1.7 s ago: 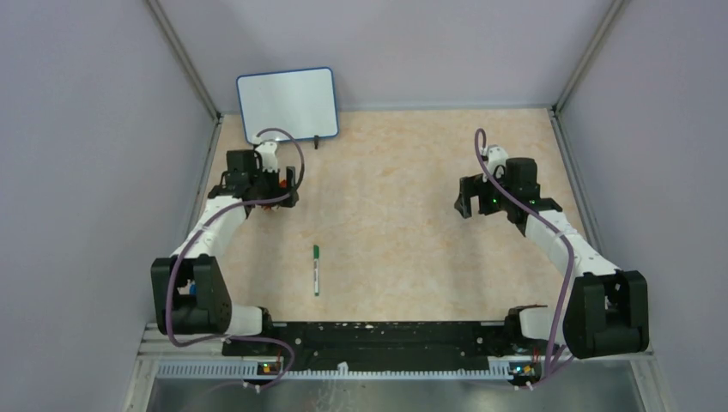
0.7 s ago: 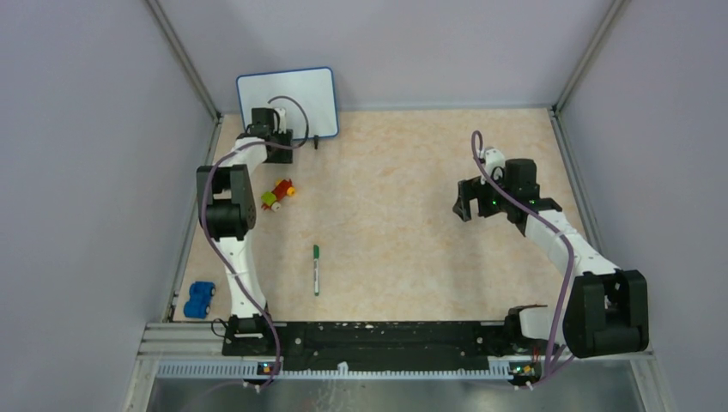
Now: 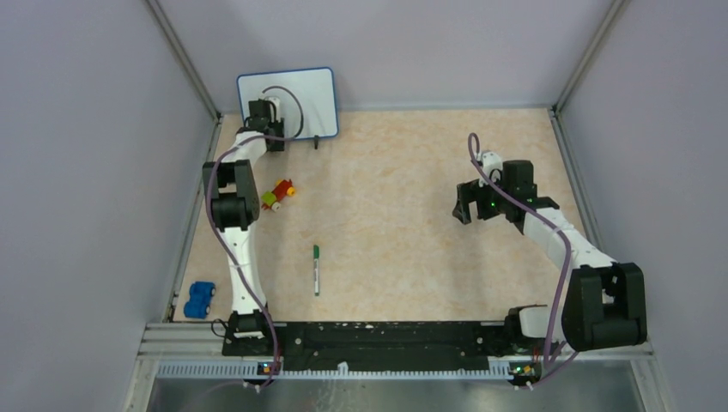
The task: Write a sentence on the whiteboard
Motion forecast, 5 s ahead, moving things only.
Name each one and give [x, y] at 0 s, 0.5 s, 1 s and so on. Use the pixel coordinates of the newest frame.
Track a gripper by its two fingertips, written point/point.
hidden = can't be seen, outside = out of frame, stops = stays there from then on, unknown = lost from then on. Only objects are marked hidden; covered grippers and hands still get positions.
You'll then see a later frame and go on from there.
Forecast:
blue-framed whiteboard: [288, 106] [317, 114] [347, 121] [375, 132] [396, 154] [409, 168] stops
white marker pen: [316, 272] [316, 272] [316, 272] [316, 272] [316, 272] [316, 272] [316, 272] [316, 272] [317, 272] [318, 271] [318, 228]
green marker cap: [316, 252] [316, 252] [316, 252] [316, 252] [316, 252] [316, 252] [316, 252] [316, 252] hidden hidden [316, 171]
robot's left gripper: [266, 146]/[278, 146] [271, 146]/[275, 146] [303, 151]/[307, 152] [345, 169]/[348, 170] [368, 200]/[373, 201] [381, 221]/[396, 226] [336, 209]/[356, 214] [306, 237]/[322, 238] [307, 269]/[324, 269] [316, 268]/[325, 268] [327, 238]/[327, 238]
robot's right gripper: [454, 212]/[478, 203] [453, 213]/[477, 205] [454, 214]/[478, 206] [459, 207]/[485, 198] [459, 209]/[483, 200] [456, 210]/[475, 203] [437, 217]/[453, 210] [431, 219]/[447, 213] [433, 211]/[448, 205] stops

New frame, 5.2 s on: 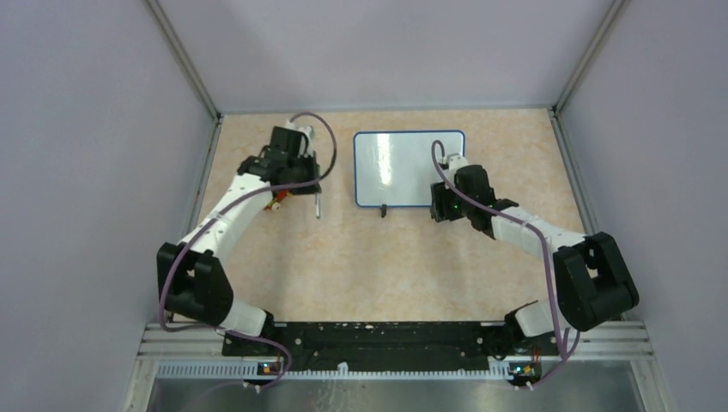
blue-framed whiteboard: [409, 168] [409, 168] [406, 167] [398, 172] [375, 207] [363, 231] [357, 252] stops
white marker pen: [317, 192] [297, 171] [292, 168] [288, 167] [285, 166] [282, 165] [282, 162] [292, 146] [323, 135] [377, 135] [384, 153]
green marker cap: [316, 171] [293, 149] [284, 147] [279, 146] [276, 145] [273, 144] [273, 141] [282, 124] [314, 111] [371, 109] [375, 129]
robot's left gripper: [318, 189]/[318, 189] [298, 167]/[298, 167] [292, 164]/[292, 164] [287, 163]/[287, 163] [282, 161]/[282, 161] [281, 161]/[281, 161] [282, 161]/[282, 161] [287, 158]/[287, 158] [328, 124]/[328, 124] [381, 125]/[381, 125] [386, 128]/[386, 128]
robot's right gripper: [432, 209]/[446, 205] [431, 212]/[440, 210] [433, 204]/[435, 204] [431, 207]/[431, 207] [411, 242]/[411, 241] [409, 256]/[409, 255] [405, 266]/[405, 265] [404, 278]/[417, 263] [403, 219]/[413, 200] [378, 177]/[387, 165] [379, 158]/[380, 158]

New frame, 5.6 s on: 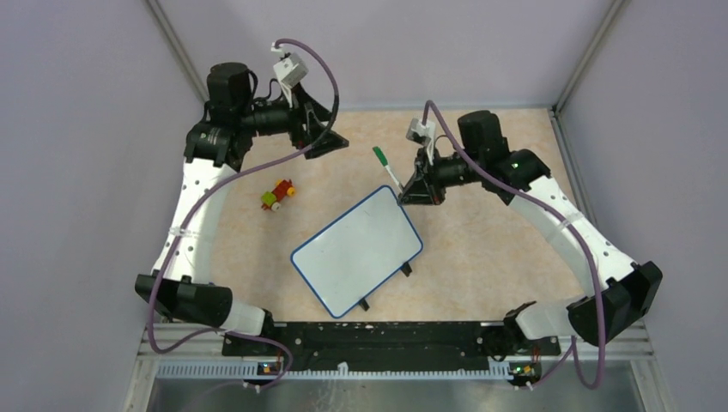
white marker pen: [392, 176] [396, 205] [398, 228] [397, 228] [389, 201] [383, 171] [385, 157] [390, 151] [393, 154] [394, 156] [395, 160]
green marker cap: [380, 156] [379, 188] [379, 214] [378, 215] hidden hidden hidden hidden hidden hidden hidden
robot's left gripper: [336, 117]/[349, 141] [379, 181]/[377, 206] [382, 208]/[379, 220] [386, 218]/[386, 221] [371, 191]/[371, 193] [369, 167]/[369, 169] [370, 151]/[369, 153] [377, 149]/[377, 150] [381, 152]/[381, 154] [382, 156]/[382, 158] [382, 159]/[382, 161]
robot's right gripper: [398, 199]/[398, 198] [405, 241]/[405, 241] [407, 244]/[407, 243] [409, 246]/[409, 245] [412, 198]/[421, 178] [400, 164]/[403, 152] [398, 160]/[396, 155] [395, 157]/[395, 155] [391, 161]/[391, 159] stops

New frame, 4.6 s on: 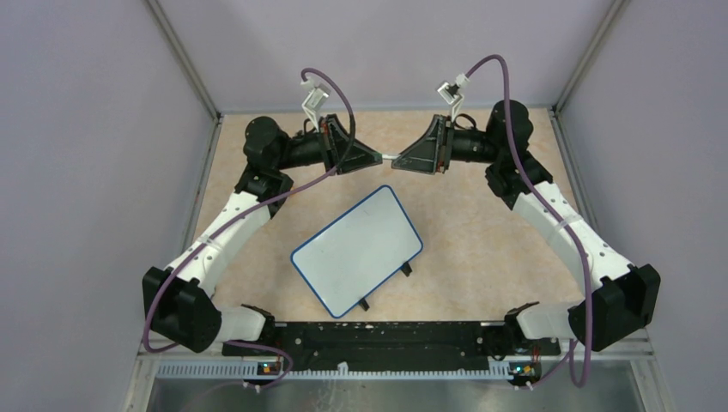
white marker pen: [395, 157] [395, 160] [395, 160] [395, 160] [394, 159] [394, 156] [395, 157] [410, 150] [435, 138] [453, 141] [457, 157]
robot's left gripper: [382, 157]/[382, 159] [381, 160]/[382, 161] [382, 160]/[382, 161] [381, 159]/[381, 160] [379, 157]/[379, 158] [379, 155]/[379, 156] [383, 157]/[383, 158] [383, 159]/[383, 161] [351, 150]/[351, 151] [298, 139]/[300, 140] [270, 205]/[273, 206]
robot's right gripper: [391, 164]/[392, 162] [391, 165]/[392, 163] [391, 163]/[392, 161] [391, 162]/[392, 160] [391, 161]/[391, 159] [391, 161]/[391, 158] [391, 161]/[391, 159] [394, 161]/[394, 160] [431, 135]/[431, 135] [451, 139]/[451, 139] [449, 159]/[450, 158]

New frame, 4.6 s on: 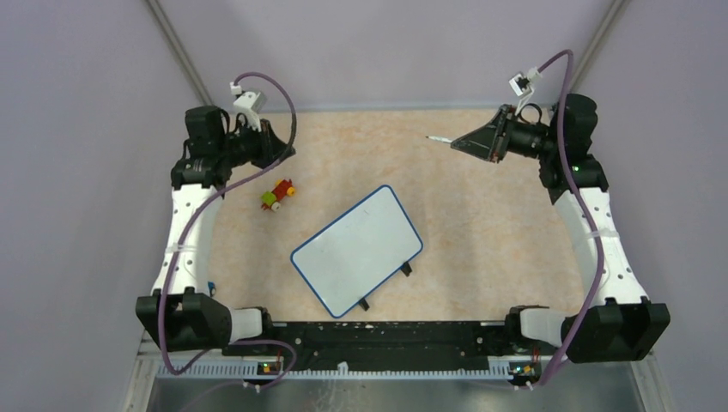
white marker pen: [457, 143] [457, 163] [460, 162] [463, 162] [465, 161] [461, 160] [446, 167] [420, 184] [394, 201] [378, 219] [383, 228]
robot's left gripper: [290, 148]/[293, 149] [269, 217]/[272, 218] [271, 220]/[274, 220] [272, 231]/[275, 232] [273, 236]/[276, 237] [267, 236]/[281, 241] [255, 181]/[284, 192] [283, 174]/[306, 186] [305, 198]/[320, 212] [336, 214]/[343, 224] [352, 221]/[354, 223]
robot's right gripper: [452, 143]/[453, 143] [451, 161]/[452, 161] [467, 156]/[469, 155] [462, 160]/[463, 159] [456, 160]/[457, 159] [453, 159]/[454, 158] [438, 164]/[439, 163] [401, 195]/[402, 194] [377, 208]/[377, 206] [376, 220]/[376, 218] [381, 230]/[381, 228]

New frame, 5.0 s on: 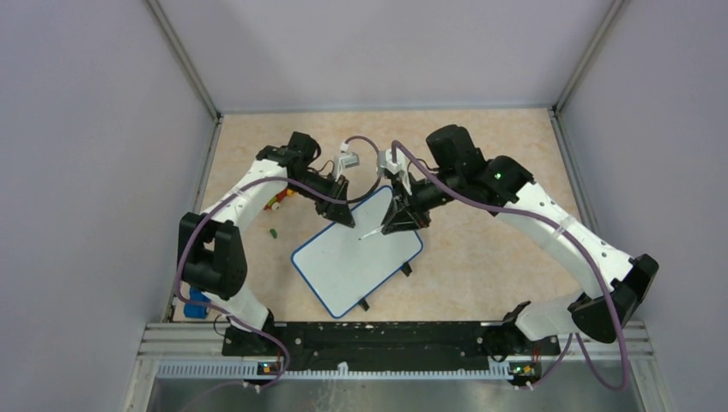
white marker pen: [383, 229] [383, 231] [380, 226] [375, 219] [376, 222] [377, 233] [373, 244] [351, 251] [342, 249] [338, 250] [334, 250]
robot's left gripper: [353, 223]/[354, 224] [367, 228]/[368, 230] [343, 207]/[349, 216] [343, 224]/[347, 230] [350, 237]/[350, 238] [337, 228]/[344, 233] [323, 223]/[331, 230] [326, 228]/[332, 234] [332, 232]/[335, 235] [337, 236]/[338, 237] [338, 235]/[338, 236]
robot's right gripper: [382, 230]/[381, 228] [381, 239]/[380, 238] [379, 225]/[379, 223] [373, 218]/[374, 217] [376, 217]/[376, 216] [376, 224]/[376, 223] [370, 246]/[370, 244] [347, 254]/[347, 253] [335, 254]/[336, 253] [333, 252]/[334, 250] [327, 254]/[328, 252]

